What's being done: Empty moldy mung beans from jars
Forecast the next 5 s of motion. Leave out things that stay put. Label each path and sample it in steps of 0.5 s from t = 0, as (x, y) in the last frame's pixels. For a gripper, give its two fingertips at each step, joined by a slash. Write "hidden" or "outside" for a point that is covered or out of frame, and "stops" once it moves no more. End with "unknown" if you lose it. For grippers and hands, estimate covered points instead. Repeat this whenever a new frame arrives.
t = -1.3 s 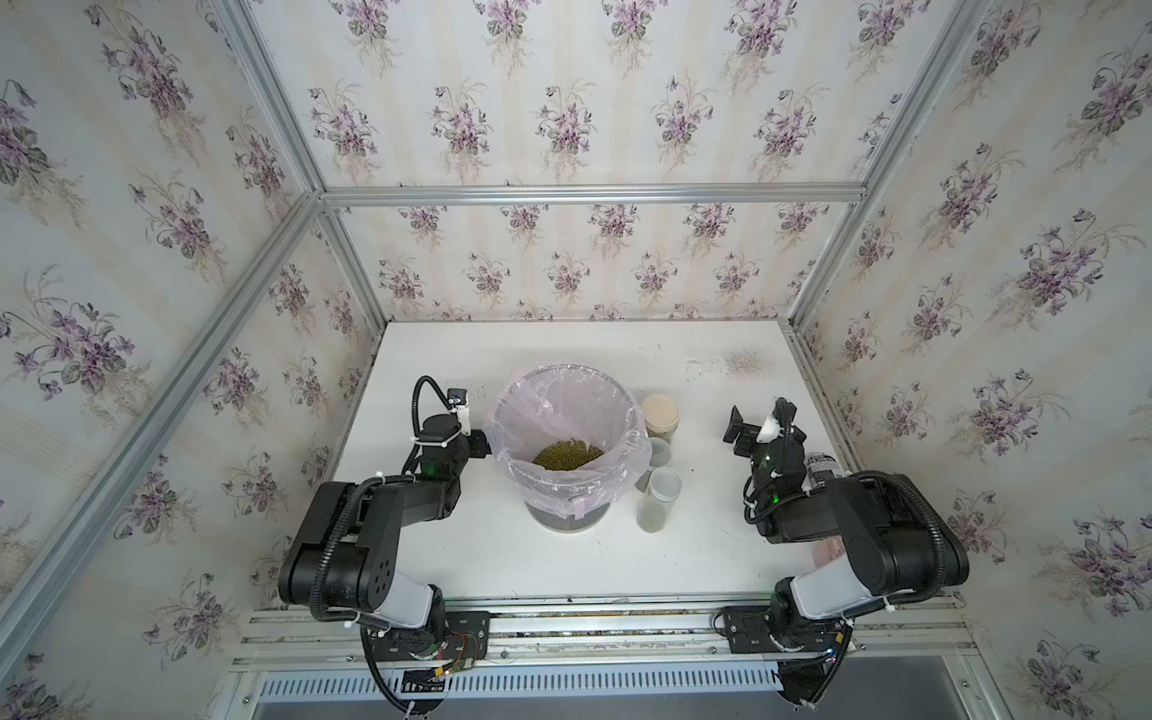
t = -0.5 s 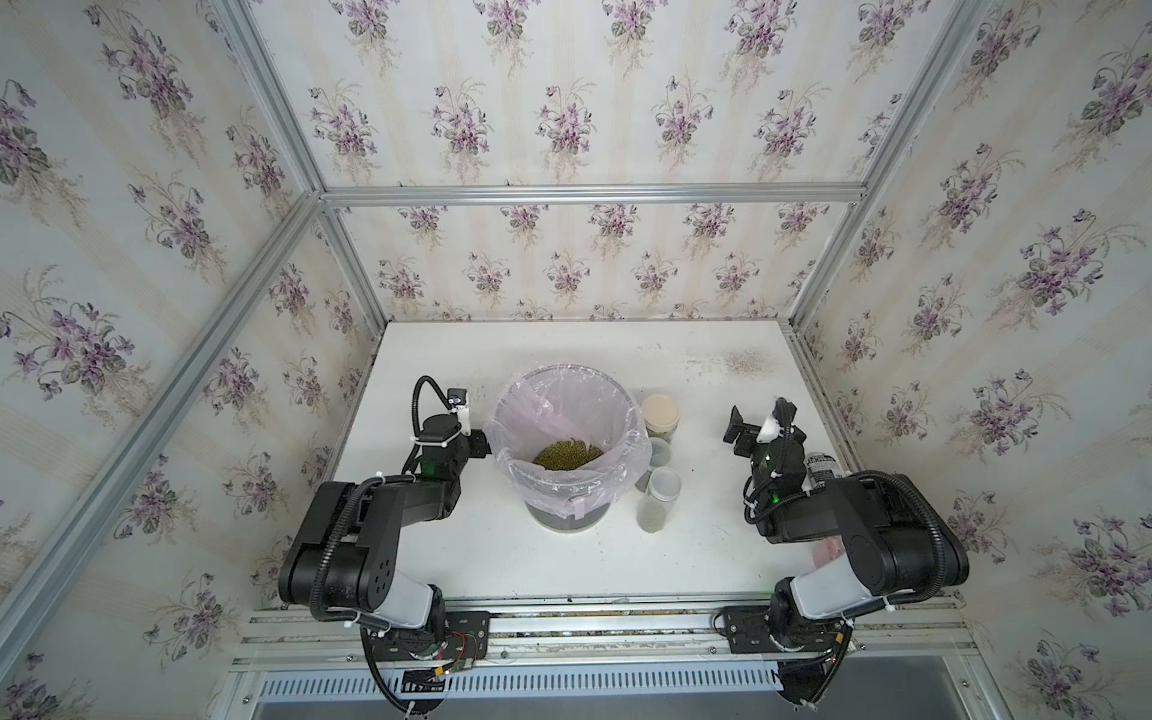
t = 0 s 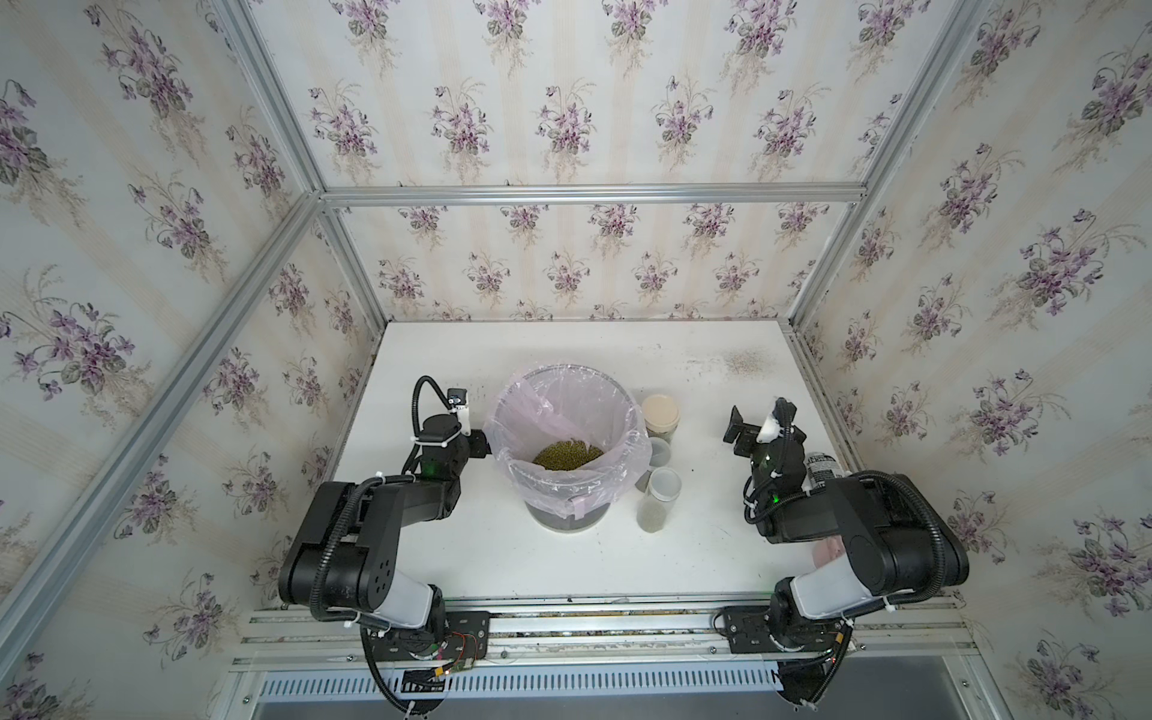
robot's left gripper: (452, 416)/(495, 419) (452, 416)/(495, 419) (432, 408)/(479, 406) (411, 390)/(459, 377) (377, 368)/(424, 337) (364, 382)/(414, 348) (383, 362)/(440, 342) (418, 367)/(470, 354) stops
robot's right gripper: (737, 409)/(782, 418) (737, 409)/(782, 418) (742, 401)/(789, 412) (736, 372)/(782, 383) (756, 331)/(799, 357) (748, 337)/(788, 363) (726, 357)/(768, 377) (727, 352)/(762, 374) (693, 381)/(725, 392) (684, 452)/(717, 456) (665, 467)/(701, 467)

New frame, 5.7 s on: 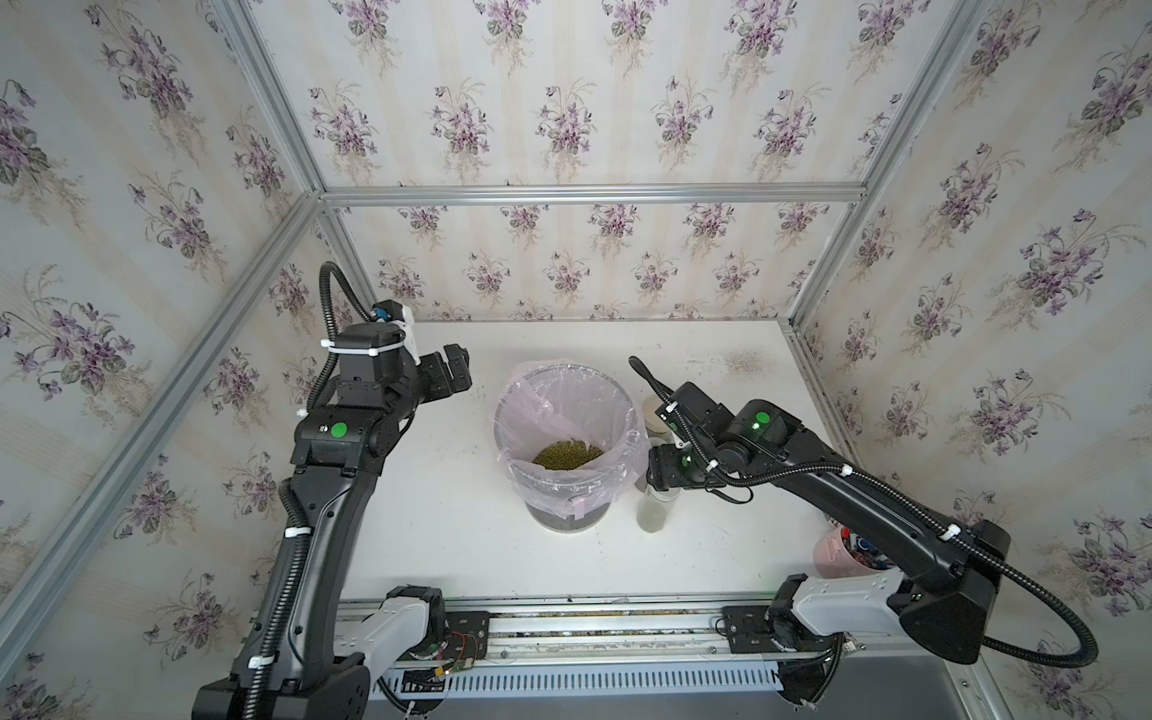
clear jar with mung beans: (659, 500) (659, 500) (659, 500) (659, 500) (665, 504) (683, 480) (709, 436) (725, 380) (709, 346) (686, 308) (650, 301)
translucent jar lid: (664, 482) hidden hidden hidden hidden hidden hidden hidden hidden (706, 297) (677, 288)
robot's left gripper: (412, 368)/(465, 354) (412, 371)/(465, 357) (411, 373)/(464, 359) (411, 373)/(464, 359) (410, 372)/(463, 358) (408, 371)/(462, 357) (401, 366)/(457, 352) (401, 363)/(457, 351) (395, 358)/(453, 349) (411, 348)/(467, 344) (440, 338)/(492, 348)
robot's right gripper: (650, 478)/(688, 476) (645, 483)/(681, 480) (647, 490)/(682, 486) (652, 490)/(679, 487) (658, 491)/(684, 489) (690, 471)/(717, 474) (720, 428)/(746, 436) (730, 368)/(753, 378) (719, 334)/(741, 344) (701, 299)/(720, 308) (671, 289)/(688, 295)

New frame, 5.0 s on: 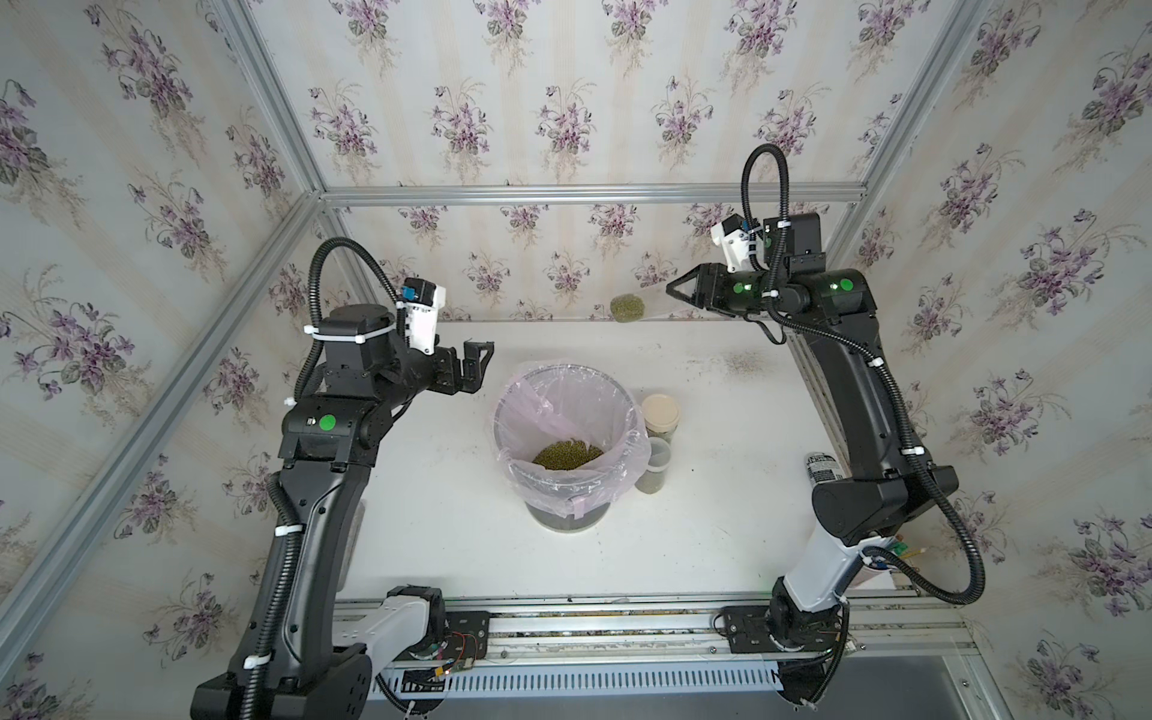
clear jar with mung beans: (650, 301) (623, 290) (601, 308) (595, 334) (588, 352) (580, 365) (574, 369) (578, 367) (581, 378) (577, 386) (574, 384)
translucent jar lid: (677, 288) (660, 278) (644, 294) (637, 318) (630, 335) (623, 345) (616, 349) (616, 347) (619, 360) (613, 368) (609, 365)
robot's left gripper: (440, 338)/(492, 348) (481, 325)/(526, 345) (516, 337)/(553, 381) (515, 338)/(548, 388) (527, 336)/(555, 391) (538, 343)/(562, 398) (541, 346)/(564, 402) (542, 361)/(565, 415) (544, 359)/(566, 413) (550, 359)/(570, 414) (553, 366)/(569, 412)
robot's right gripper: (671, 289)/(688, 295) (654, 277)/(668, 280) (639, 293)/(650, 294) (626, 320)/(639, 319) (623, 340)/(635, 339) (616, 347)/(627, 347) (611, 352)/(620, 351) (611, 350)/(622, 348) (613, 362)/(624, 360) (606, 373)/(616, 370) (603, 369)/(613, 367)

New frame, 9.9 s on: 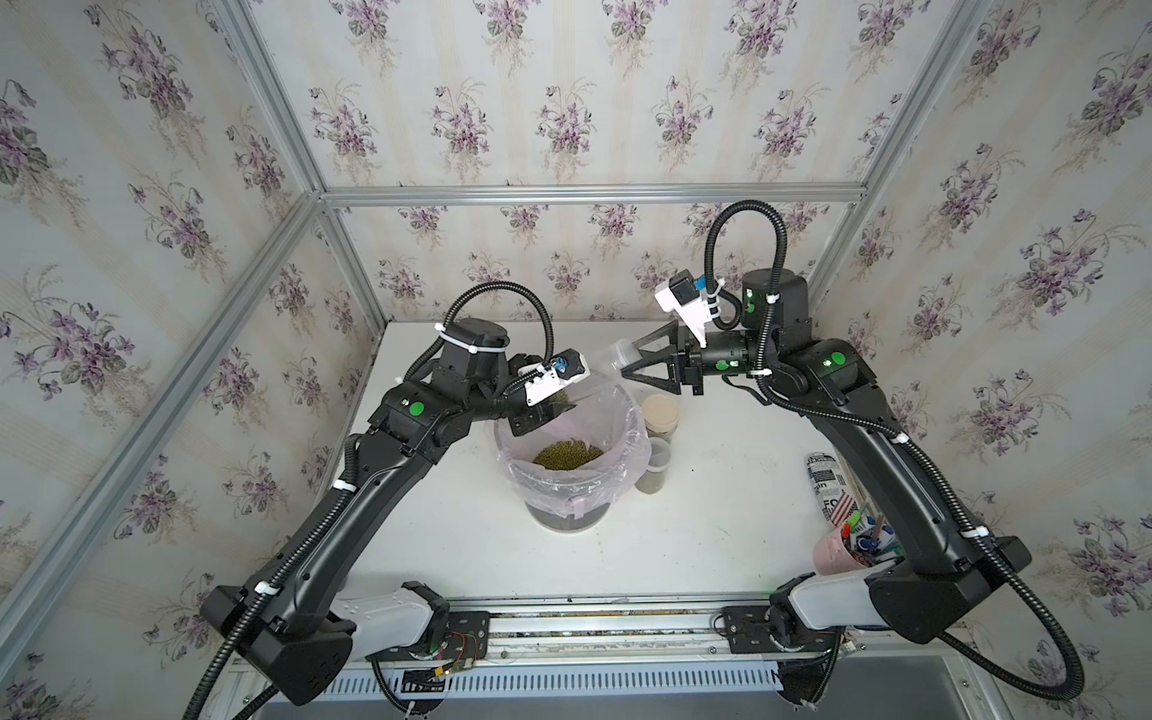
translucent jar lid: (626, 355) (638, 347) (665, 307) (702, 284) hidden hidden hidden hidden hidden hidden hidden
robot's right gripper: (625, 369)/(629, 351) (636, 363)/(639, 344) (657, 318)/(668, 306) (699, 281)/(719, 279) (727, 291)/(751, 295) (738, 330)/(762, 336) (726, 355)/(748, 362) (704, 378)/(725, 383) (736, 394)/(757, 401) (747, 406)/(768, 414) (752, 411)/(774, 420)

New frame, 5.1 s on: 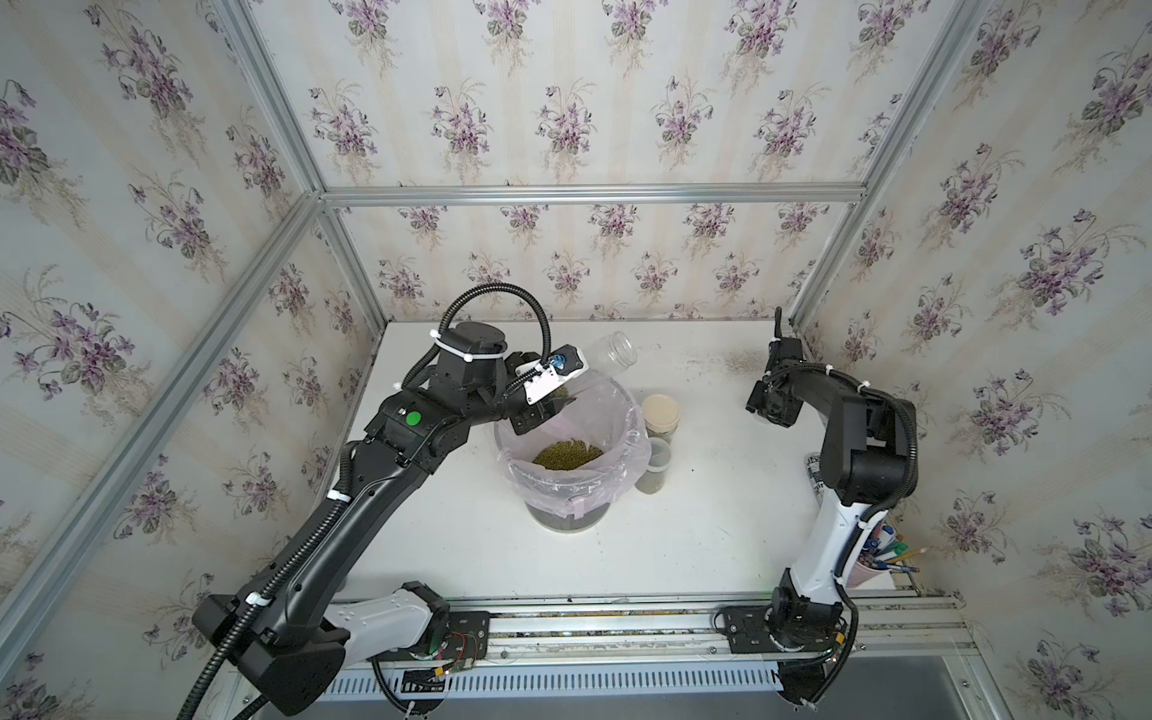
clear jar with mung beans: (587, 371) (585, 371) (583, 366) (571, 355) (556, 362) (548, 379) (543, 384) (542, 389) stops
robot's left gripper: (560, 370)/(573, 399) (560, 370)/(572, 398) (556, 367)/(569, 395) (537, 347)/(552, 375) (516, 344)/(528, 374) (510, 355)/(514, 385) (509, 358)/(508, 387) stops
robot's right gripper: (755, 410)/(776, 419) (752, 410)/(777, 421) (760, 397)/(789, 411) (762, 360)/(791, 375) (718, 322)/(746, 329) (693, 319)/(719, 320) (666, 334)/(685, 327) (620, 346)/(632, 336) (587, 382)/(599, 366) (566, 398)/(578, 380) (555, 405)/(568, 387)

